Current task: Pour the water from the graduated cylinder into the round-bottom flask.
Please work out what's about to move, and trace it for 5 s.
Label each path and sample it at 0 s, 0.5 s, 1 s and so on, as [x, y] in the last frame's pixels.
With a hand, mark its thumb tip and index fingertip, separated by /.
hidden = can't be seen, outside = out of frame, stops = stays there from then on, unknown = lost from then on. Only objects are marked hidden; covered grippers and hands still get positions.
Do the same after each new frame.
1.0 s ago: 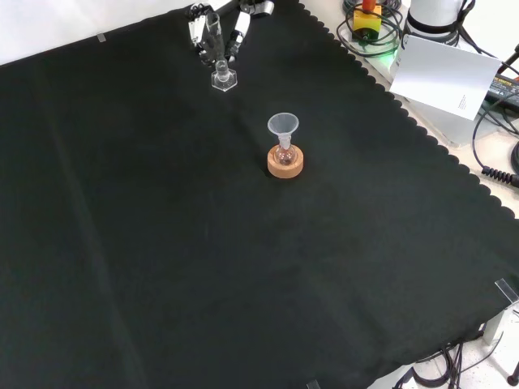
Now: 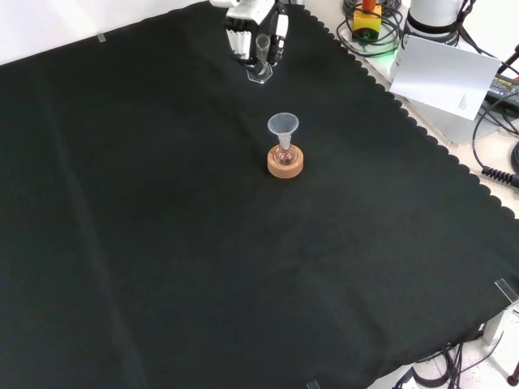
clear graduated cylinder: [261, 58] [275, 65] [276, 70] [276, 75] [277, 78] [277, 80] stops
five-fingered robot hand: [272, 62]/[253, 62] [287, 70]/[268, 75] [288, 74]/[269, 82] [289, 78]/[270, 90] [289, 81]/[271, 94] [289, 81]/[270, 96] stops

